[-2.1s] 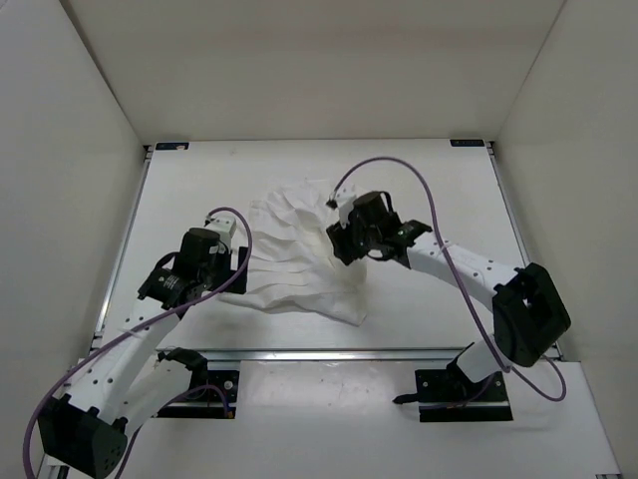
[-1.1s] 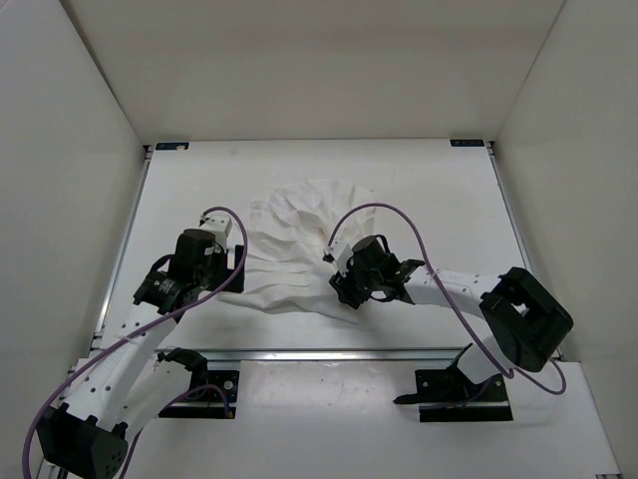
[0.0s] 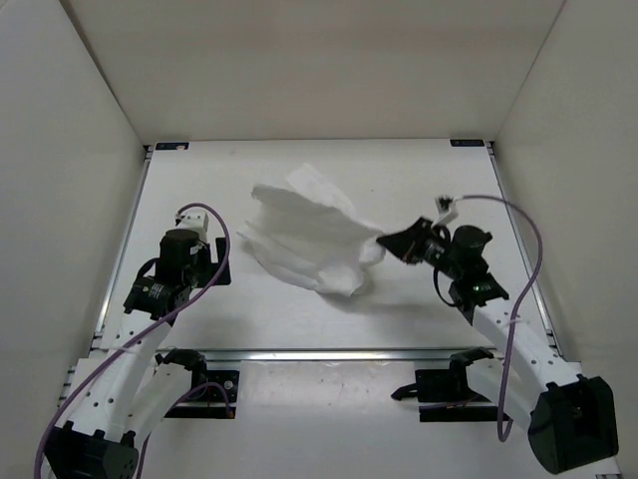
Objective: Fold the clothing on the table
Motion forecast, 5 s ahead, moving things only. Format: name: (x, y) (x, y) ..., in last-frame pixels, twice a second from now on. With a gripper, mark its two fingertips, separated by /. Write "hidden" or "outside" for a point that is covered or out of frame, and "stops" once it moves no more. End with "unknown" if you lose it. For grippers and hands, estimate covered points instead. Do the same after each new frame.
white pleated skirt: (310, 236) (314, 238) (304, 193) (335, 207) (369, 233) (369, 233) (370, 233) (360, 213) (344, 183) (329, 154) (320, 176)
robot's left gripper: (191, 265)/(228, 264) (237, 265)/(261, 267) (230, 258)/(246, 256) (243, 273)/(267, 269) (288, 287)/(309, 282) (317, 271)/(337, 267) (317, 280)/(334, 276) (309, 256)/(309, 256) (259, 186)/(259, 186) (249, 120)/(249, 120) (259, 268)/(268, 264)
robot's right gripper: (377, 240)/(377, 240) (371, 274)/(371, 274) (318, 143)/(318, 143) (396, 269)/(396, 269) (412, 277)/(412, 277) (410, 277)/(410, 277) (410, 275)/(410, 275) (409, 259)/(410, 259) (406, 207)/(406, 207) (371, 146)/(371, 146) (382, 248)/(386, 253)

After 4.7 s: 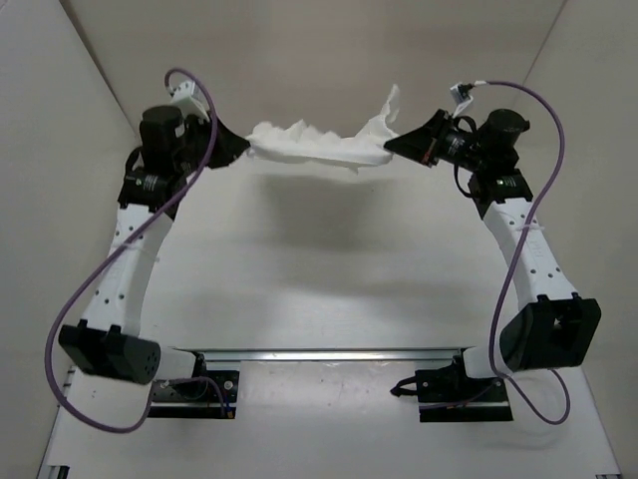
white pleated skirt: (324, 143) (318, 195) (315, 224) (315, 224) (319, 229) (326, 258) (330, 267) (334, 253) (336, 244) stops
robot's left gripper: (250, 138)/(250, 138) (256, 289)/(269, 284) (257, 285)/(272, 280) (258, 283)/(274, 278) (272, 275)/(272, 275) (264, 278)/(264, 278) (266, 276)/(266, 276) (268, 244)/(268, 244) (260, 209)/(269, 196) (253, 255)/(269, 246) (272, 252)/(272, 252)
robot's right gripper: (386, 146)/(386, 146) (384, 260)/(391, 265) (379, 266)/(388, 267) (373, 268)/(381, 268) (379, 273)/(379, 273) (392, 292)/(392, 292) (401, 293)/(402, 293) (389, 251)/(389, 251) (397, 202)/(405, 209) (400, 245)/(408, 248) (391, 258)/(391, 258)

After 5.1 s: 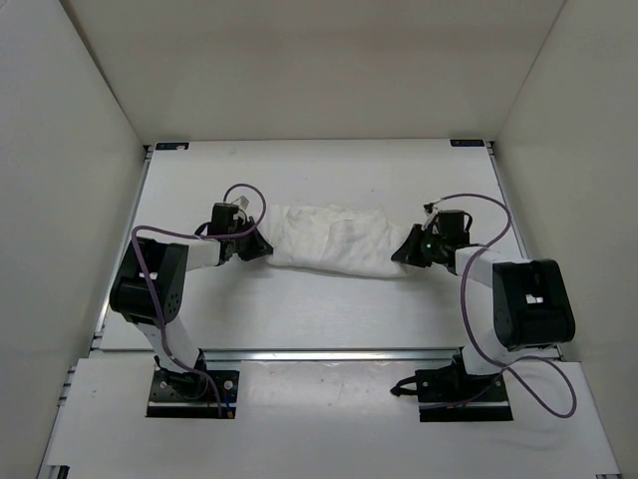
white pleated skirt: (337, 241) (345, 245) (344, 247) (346, 247) (347, 248) (359, 246) (338, 245) (323, 245) stops
robot's left gripper: (272, 251)/(272, 251) (274, 253)/(274, 253) (265, 254)/(278, 249) (264, 275)/(278, 269) (267, 273)/(280, 266) (294, 275)/(294, 275) (296, 275)/(296, 275) (296, 275)/(296, 275) (288, 276)/(300, 270) (263, 287)/(277, 277) (244, 265)/(262, 255)
robot's right gripper: (393, 257)/(393, 257) (409, 264)/(410, 264) (413, 253)/(426, 260) (405, 273)/(416, 282) (407, 277)/(409, 279) (422, 261)/(422, 261) (356, 230)/(356, 230) (307, 259)/(307, 259) (297, 269)/(298, 269) (303, 246)/(303, 246) (313, 268)/(313, 268)

